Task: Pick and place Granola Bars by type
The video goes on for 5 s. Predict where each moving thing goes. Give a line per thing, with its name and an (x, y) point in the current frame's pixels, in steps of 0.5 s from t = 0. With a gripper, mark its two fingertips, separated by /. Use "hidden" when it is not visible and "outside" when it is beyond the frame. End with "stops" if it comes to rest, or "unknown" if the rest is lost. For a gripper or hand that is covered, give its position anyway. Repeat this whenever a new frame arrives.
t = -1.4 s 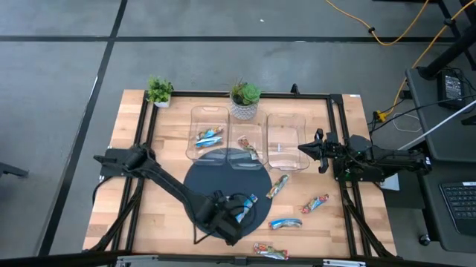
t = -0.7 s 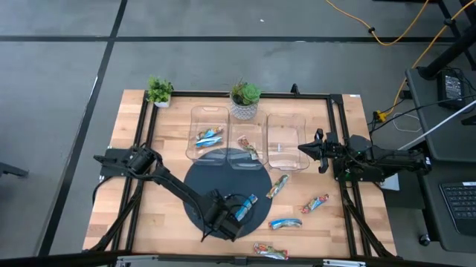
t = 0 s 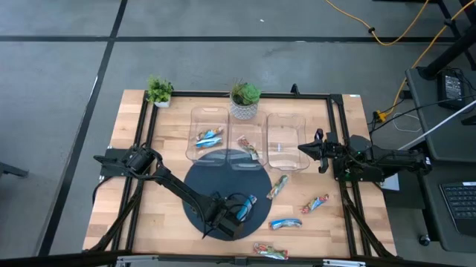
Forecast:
robot's left gripper: (226, 212)/(230, 220) (225, 213)/(225, 213) (229, 198)/(230, 199) (233, 183)/(233, 183) (237, 165)/(237, 165) (244, 152)/(245, 152) (246, 143)/(246, 143) (246, 139)/(247, 140) (247, 140)/(247, 140) (246, 138)/(246, 139) (245, 140)/(247, 146)
robot's right gripper: (298, 147)/(298, 147) (298, 147)/(298, 147) (298, 147)/(298, 147) (299, 146)/(299, 145) (314, 128)/(314, 127) (300, 127)/(301, 115) (277, 136)/(272, 119) (258, 139)/(249, 124) (246, 140)/(236, 126) (242, 134)/(240, 131) (243, 128)/(242, 126)

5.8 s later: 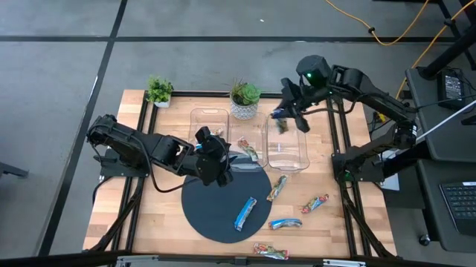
dark blue granola bar: (280, 121) (288, 129) (290, 133) (288, 135) stops
robot's left gripper: (231, 146)/(237, 156) (231, 143)/(237, 153) (233, 144)/(239, 153) (238, 149)/(244, 158) (230, 147)/(236, 157) (220, 143)/(225, 153) (220, 142)/(224, 152) (219, 145)/(223, 155) (209, 145)/(215, 155) (208, 164)/(203, 176) (211, 156)/(208, 167)
robot's right gripper: (273, 118)/(272, 116) (283, 123)/(283, 122) (285, 128)/(286, 127) (284, 131)/(285, 129) (281, 128)/(287, 122) (289, 130)/(295, 122) (303, 153)/(306, 144) (315, 182)/(317, 171) (308, 208)/(309, 197) (306, 204)/(308, 193) (312, 204)/(312, 192)

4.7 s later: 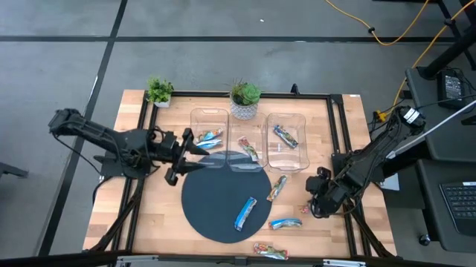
blue and red granola bar: (315, 203) (315, 203) (315, 203) (315, 203) hidden hidden (306, 169) (304, 129) (285, 115) (263, 115) (250, 121)
robot's left gripper: (209, 155)/(205, 166) (211, 157)/(207, 168) (211, 158)/(208, 169) (211, 156)/(209, 167) (212, 157)/(209, 168) (212, 157)/(209, 168) (212, 158)/(209, 168) (212, 158)/(209, 168) (212, 154)/(210, 165) (212, 148)/(211, 158) (211, 143)/(212, 153)
robot's right gripper: (309, 201)/(310, 191) (317, 209)/(315, 197) (314, 212)/(312, 196) (312, 208)/(312, 199) (310, 211)/(310, 208) (307, 203)/(307, 200) (301, 169)/(301, 167) (300, 128)/(301, 125) (280, 116)/(280, 114) (256, 118)/(255, 117) (248, 127)/(248, 125)

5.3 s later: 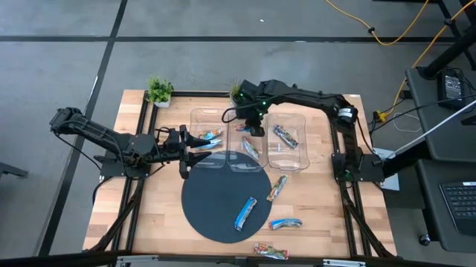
blue and orange granola bar: (277, 188) (277, 188) (277, 188) (277, 188) (277, 188) (277, 188) (277, 188) hidden hidden hidden (257, 185)
robot's left gripper: (211, 143)/(212, 152) (211, 142)/(212, 151) (211, 142)/(212, 151) (211, 145)/(212, 154) (212, 152)/(211, 162) (212, 154)/(211, 164) stops
robot's right gripper: (246, 130)/(246, 128) (246, 129)/(246, 127) (246, 129)/(246, 124) (259, 142)/(258, 136) (274, 165)/(272, 160) (280, 187)/(276, 182) (278, 195)/(270, 184) (278, 196)/(271, 186) (276, 193)/(274, 190) (275, 195)/(274, 193) (264, 187)/(263, 185)

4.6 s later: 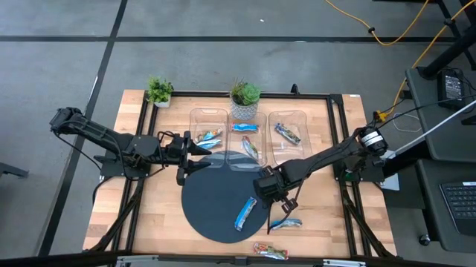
blue and orange granola bar: hidden (257, 185) (239, 154) (230, 146) (226, 142) (222, 141) (221, 141) (222, 143) (223, 147) (223, 150) (211, 143)
robot's left gripper: (212, 154)/(211, 164) (212, 156)/(211, 166) (217, 159)/(216, 169) (221, 146)/(222, 157) (221, 139)/(222, 156) (229, 136)/(230, 155) (233, 137)/(234, 148) (234, 143)/(234, 144) (233, 144)/(233, 145) (233, 144)/(233, 145) (219, 139)/(219, 139)
robot's right gripper: (273, 195)/(272, 194) (260, 184)/(259, 182) (240, 156)/(240, 154) (228, 149)/(228, 147) (225, 145)/(225, 143) (222, 143)/(221, 141) (220, 145)/(220, 143) (221, 147)/(220, 142) (239, 148)/(238, 140) (267, 146)/(268, 138) (288, 139)/(290, 132)

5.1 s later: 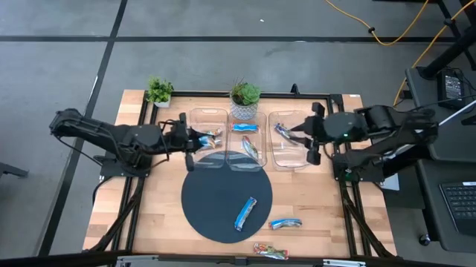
blue and orange granola bar: (207, 141) (200, 128) (207, 119) (212, 119) (212, 120) (212, 123) stops
robot's left gripper: (215, 137)/(215, 138) (205, 126)/(205, 127) (207, 120)/(207, 120) (208, 122)/(208, 123) (206, 123)/(206, 123) (205, 126)/(205, 126) (204, 128)/(206, 129) (204, 123)/(208, 128) (212, 123)/(216, 128) (211, 127)/(216, 133) (210, 128)/(214, 134)
robot's right gripper: (290, 139)/(291, 132) (293, 140)/(294, 133) (293, 137)/(294, 130) (299, 132)/(300, 124) (300, 131)/(301, 124) (301, 133)/(301, 125) (301, 133)/(301, 125) (301, 133)/(302, 126) (306, 162)/(303, 155) (307, 198)/(304, 191) (305, 220)/(304, 213)

